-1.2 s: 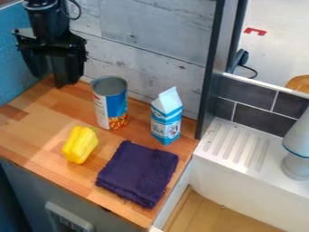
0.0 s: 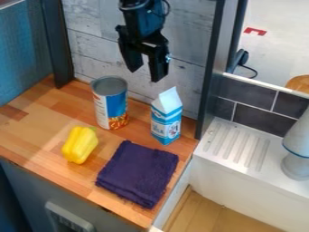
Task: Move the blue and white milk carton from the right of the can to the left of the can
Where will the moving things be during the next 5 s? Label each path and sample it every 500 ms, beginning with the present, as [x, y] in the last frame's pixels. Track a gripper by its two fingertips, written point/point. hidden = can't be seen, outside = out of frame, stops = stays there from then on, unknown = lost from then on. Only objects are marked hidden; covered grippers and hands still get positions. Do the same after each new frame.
blue and white milk carton: [167, 118] [167, 118] [167, 118] [167, 116] [167, 103] [140, 65] [105, 35] [86, 45] [78, 58] [65, 78] [61, 84]
black robot gripper: [134, 71]/[156, 81] [145, 79]/[167, 92] [148, 93]/[169, 106] [155, 97]/[178, 112] [152, 84]/[175, 96] [121, 44]/[146, 53] [85, 15]/[109, 22] [69, 28]/[91, 36] [62, 42]/[84, 50] [49, 63]/[69, 71] [44, 65]/[65, 72]

